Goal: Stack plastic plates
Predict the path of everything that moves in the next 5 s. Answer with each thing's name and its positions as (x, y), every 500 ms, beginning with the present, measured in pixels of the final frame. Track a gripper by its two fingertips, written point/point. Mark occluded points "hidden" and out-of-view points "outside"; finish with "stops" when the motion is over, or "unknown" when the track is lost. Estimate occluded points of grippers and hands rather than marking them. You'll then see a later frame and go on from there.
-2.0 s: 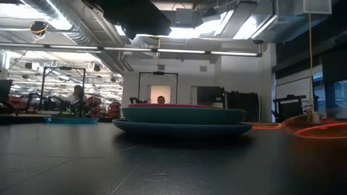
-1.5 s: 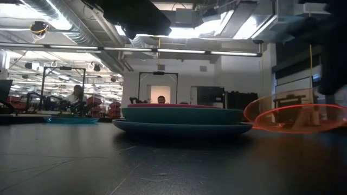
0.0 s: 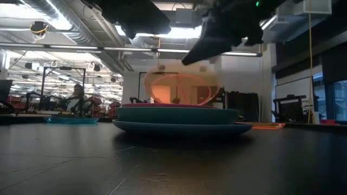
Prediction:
translucent orange plate: (260, 126) (260, 126) (260, 126) (260, 126) (260, 126) (260, 126) (244, 115) (210, 89) (188, 74) (180, 91) hidden
left gripper: (171, 30)/(167, 33) (170, 31)/(166, 34) (169, 32)/(166, 35) (169, 33)/(166, 36) (169, 33)/(166, 37) (169, 34)/(165, 37) (169, 33)/(166, 37) (169, 33)/(166, 36) (171, 30)/(167, 34) (169, 30)/(165, 35) (152, 39)/(148, 43)
right gripper: (182, 61)/(185, 65) (193, 61)/(196, 64) (204, 61)/(208, 64) (247, 91)/(251, 95) (255, 117)/(258, 119) (252, 125)/(255, 129) (239, 112)/(241, 115) (211, 80)/(213, 82) (197, 61)/(198, 65) (192, 80)/(195, 85) (205, 73)/(208, 76)

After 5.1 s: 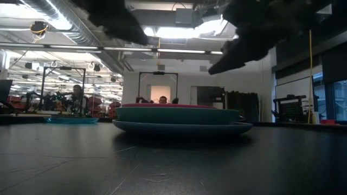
translucent blue plate: (72, 120) (72, 120) (72, 120) (72, 120) (72, 120) (79, 119) (91, 117) (136, 81) (165, 68) (171, 85) hidden
left gripper: (149, 41)/(145, 44) (123, 72)/(120, 74) (97, 103)/(95, 104) (83, 120)/(81, 121) (82, 122)/(81, 125) (90, 119)/(89, 121) (102, 113)/(100, 114) (137, 66)/(135, 68) (159, 49)/(156, 52) (163, 69)/(160, 73) (162, 58)/(160, 61)
right gripper: (208, 71)/(211, 75) (224, 73)/(226, 77) (239, 74)/(242, 78) (245, 75)/(248, 79) (245, 75)/(248, 79) (245, 75)/(248, 80) (245, 76)/(249, 81) (244, 76)/(248, 81) (243, 76)/(247, 80) (243, 76)/(246, 80) (242, 73)/(246, 78)

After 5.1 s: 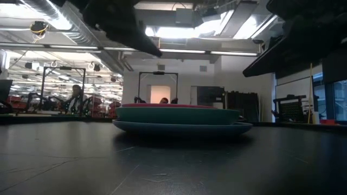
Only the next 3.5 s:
left gripper: (162, 54)/(159, 57) (134, 41)/(132, 45) (113, 43)/(111, 47) (92, 45)/(89, 49) stops
right gripper: (242, 72)/(246, 77) (253, 45)/(255, 49) (265, 46)/(268, 50) (278, 46)/(280, 50) (282, 44)/(284, 48) stops

